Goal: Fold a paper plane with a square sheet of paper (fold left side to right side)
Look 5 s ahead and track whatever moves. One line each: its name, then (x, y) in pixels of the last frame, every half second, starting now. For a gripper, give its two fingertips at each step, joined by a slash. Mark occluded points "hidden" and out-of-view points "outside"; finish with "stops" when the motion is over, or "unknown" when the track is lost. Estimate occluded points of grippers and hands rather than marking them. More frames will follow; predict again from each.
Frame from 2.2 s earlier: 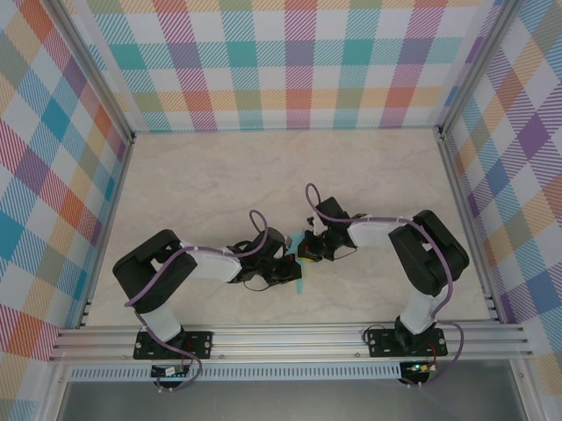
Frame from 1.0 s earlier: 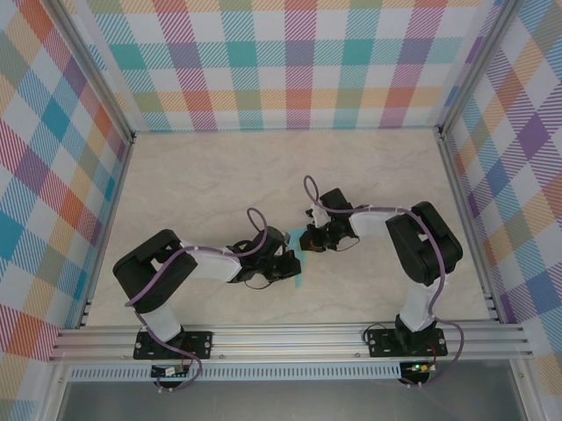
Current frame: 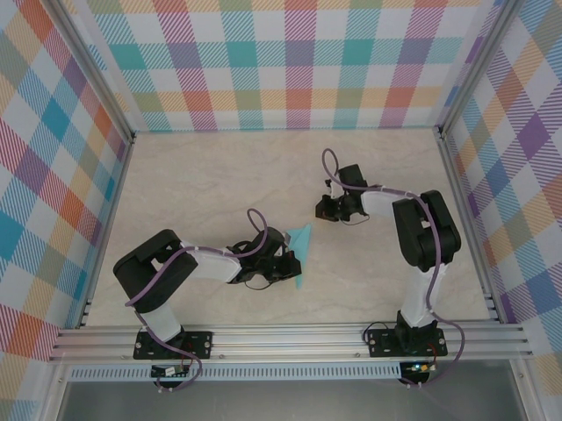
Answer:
robot's left gripper: (301, 272)/(301, 272) (301, 272)/(301, 272) (300, 272)/(301, 272) (306, 275)/(306, 275) (304, 278)/(305, 278) (304, 282)/(304, 282) (300, 291)/(300, 291) (301, 279)/(301, 279) (302, 274)/(302, 274) (302, 279)/(302, 279) (300, 285)/(300, 285)
robot's right gripper: (316, 214)/(316, 215) (298, 233)/(298, 233) (298, 242)/(298, 242) stops

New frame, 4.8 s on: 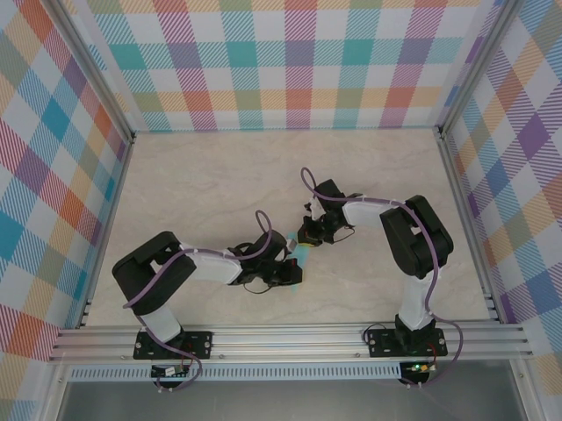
turquoise folded paper: (298, 252) (299, 251) (299, 252) (299, 251) (300, 251) (304, 253) (309, 254) (309, 254) (305, 254) (302, 241) (301, 225)
robot's left gripper: (302, 280)/(302, 280) (295, 291)/(295, 291) (259, 252)/(267, 252) (238, 241)/(250, 240) (228, 239)/(244, 237) (225, 239)/(242, 237) (217, 240)/(250, 235) (217, 240)/(250, 235) (220, 240)/(252, 237) (226, 241)/(258, 241) (237, 237)/(267, 244)
robot's right gripper: (300, 243)/(300, 243) (300, 238)/(302, 239) (300, 215)/(319, 217) (292, 256)/(310, 255) (291, 244)/(291, 244) (318, 256)/(324, 257) (305, 267)/(320, 266) (305, 272)/(316, 271) (301, 271)/(310, 270) (301, 262)/(302, 262) (299, 201)/(299, 201)

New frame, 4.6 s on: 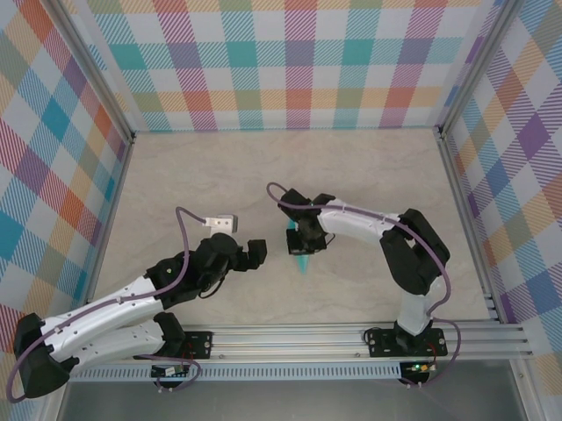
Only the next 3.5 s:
turquoise folded paper: (301, 238) (301, 221) (301, 205) (300, 192) stops
robot's left gripper: (229, 240)/(261, 242) (237, 238)/(268, 245) (239, 239)/(269, 247) (241, 239)/(271, 248) (230, 234)/(263, 240) (196, 221)/(228, 213) (160, 216)/(194, 205) (166, 216)/(197, 209)
robot's right gripper: (300, 253)/(301, 253) (300, 200)/(300, 200) (299, 207)/(302, 207) (298, 208)/(304, 207) (297, 206)/(306, 205) (309, 192)/(330, 190) (369, 225)/(402, 225) (368, 214)/(398, 213)

